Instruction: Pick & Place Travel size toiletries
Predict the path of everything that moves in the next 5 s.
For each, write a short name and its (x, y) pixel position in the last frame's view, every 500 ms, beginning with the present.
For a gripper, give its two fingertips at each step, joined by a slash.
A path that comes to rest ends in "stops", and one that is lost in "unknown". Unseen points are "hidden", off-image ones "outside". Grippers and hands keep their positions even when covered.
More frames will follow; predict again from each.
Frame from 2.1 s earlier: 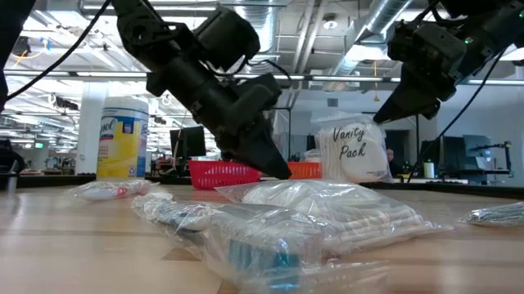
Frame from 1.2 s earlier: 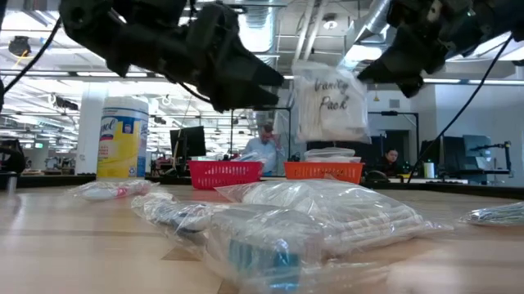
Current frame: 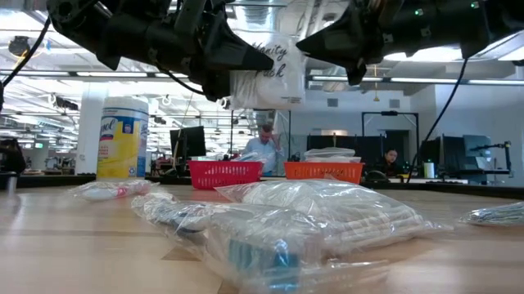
robot's left gripper: (269, 84)/(272, 66) (270, 80)/(271, 69) (270, 71)/(270, 70) (269, 68)/(268, 67) (268, 67)/(268, 66) (268, 68)/(267, 68) (266, 75)/(266, 74) (266, 78)/(266, 77) stops
robot's right gripper: (297, 49)/(297, 49) (291, 45)/(291, 45) (291, 48)/(291, 48) (311, 12)/(310, 27) (308, 9)/(306, 36) (283, 15)/(284, 34) (264, 25)/(262, 45) (264, 53)/(264, 71) (263, 47)/(264, 64) (262, 35)/(262, 63) (258, 39)/(259, 66)

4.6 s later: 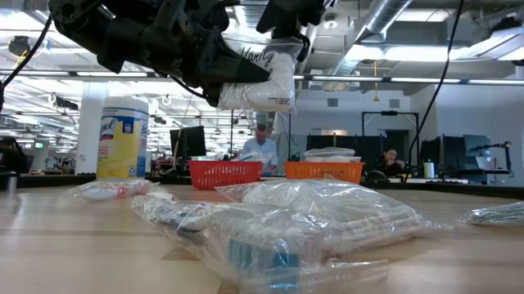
white Vanity Pack bag: (258, 74) (259, 75) (258, 76) (264, 67) (301, 48) (330, 112) (329, 143) (332, 152) stops
robot's left gripper: (266, 79)/(266, 79) (266, 80)/(266, 79) (266, 80)/(266, 79) (264, 95)/(265, 89) (260, 102)/(264, 93) stops
robot's right gripper: (261, 33)/(261, 62) (258, 42)/(258, 69) (262, 59)/(261, 66) (267, 60)/(267, 60) (305, 52)/(305, 52) (329, 106)/(329, 106) (326, 130)/(326, 130) (331, 143)/(331, 143) (332, 144)/(332, 144) (331, 143)/(330, 143) (324, 106)/(326, 109)

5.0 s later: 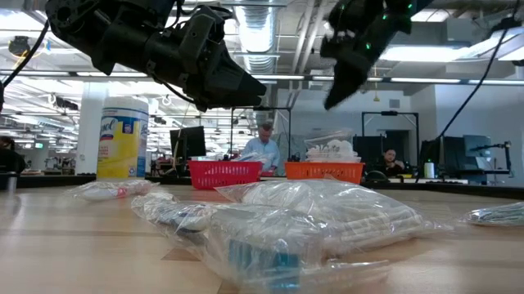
robot's left gripper: (260, 100)/(264, 92) (261, 99)/(265, 90) (262, 97)/(265, 87) (262, 97)/(265, 87) (262, 97)/(265, 87) (262, 97)/(265, 87) (263, 96)/(265, 84) (261, 88)/(260, 86) (271, 101)/(271, 101) (261, 145)/(261, 145) (257, 149)/(257, 149)
robot's right gripper: (324, 106)/(326, 109) (326, 109)/(331, 110) (331, 151)/(331, 151) (333, 163)/(333, 163) (334, 164)/(334, 164) (327, 94)/(327, 94) (329, 28)/(329, 28) (317, 36)/(317, 36) (304, 64)/(304, 64) (279, 75)/(279, 75) (288, 91)/(288, 91)

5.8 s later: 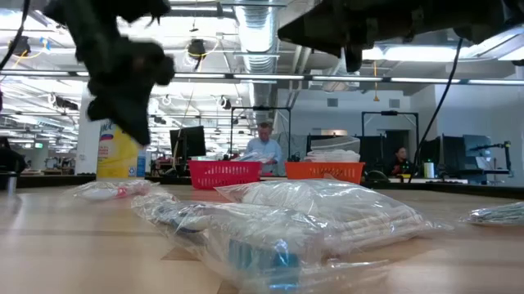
wrapped pink and white toothbrush: (111, 189) (111, 189) (110, 189) (106, 186) (152, 151) (191, 126) (214, 112) (226, 121) (232, 146) (229, 155) (228, 159)
robot's left gripper: (149, 144)/(150, 143) (121, 172)/(138, 164) (113, 205)/(132, 202) (122, 198)/(123, 198) (172, 148)/(173, 147) (202, 126)/(203, 126) (224, 99)/(225, 99) (238, 114)/(238, 114) (236, 146)/(236, 146) stops
robot's right gripper: (280, 37)/(280, 37) (279, 35)/(279, 35) (264, 50)/(264, 50) (264, 50)/(264, 50) (264, 53)/(264, 53) (264, 57)/(264, 57) (264, 59)/(264, 59) (264, 60)/(264, 60) stops

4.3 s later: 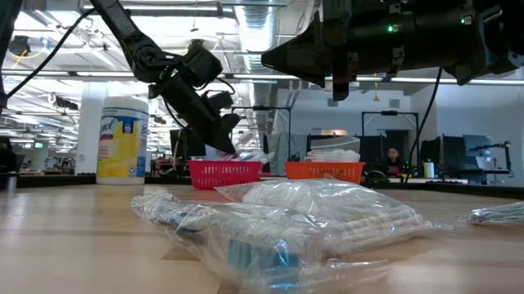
robot's left gripper: (233, 149)/(233, 150) (232, 149)/(236, 149) (238, 145)/(243, 145) (250, 101)/(255, 100) (257, 76)/(261, 73) (251, 88)/(255, 84) (252, 84)/(254, 78) (252, 73)/(251, 65) stops
robot's right gripper: (264, 63)/(264, 63) (264, 63)/(264, 63) (264, 64)/(264, 64) (264, 64)/(264, 64) (264, 64)/(264, 64) (263, 66)/(263, 66) (261, 75)/(261, 75) (253, 149)/(253, 149) (262, 152)/(262, 152) (296, 151)/(296, 151) (304, 180)/(304, 180)

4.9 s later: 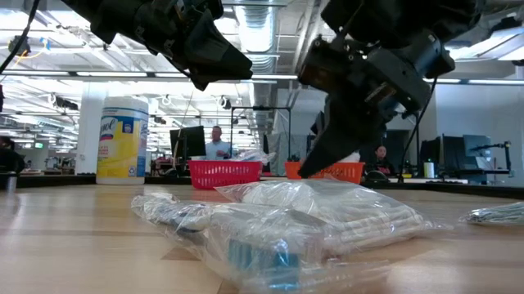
small flat sachet: hidden hidden hidden hidden hidden hidden hidden hidden hidden (230, 199) (219, 199)
robot's right gripper: (299, 175)/(299, 175) (302, 180)/(302, 180) (305, 183)/(305, 183) (310, 187)/(310, 187) (309, 187)/(309, 187) (305, 185)/(305, 185) (304, 181)/(304, 181) (306, 184)/(306, 184) (286, 212)/(286, 212) (243, 201)/(243, 201) (230, 165)/(230, 165)

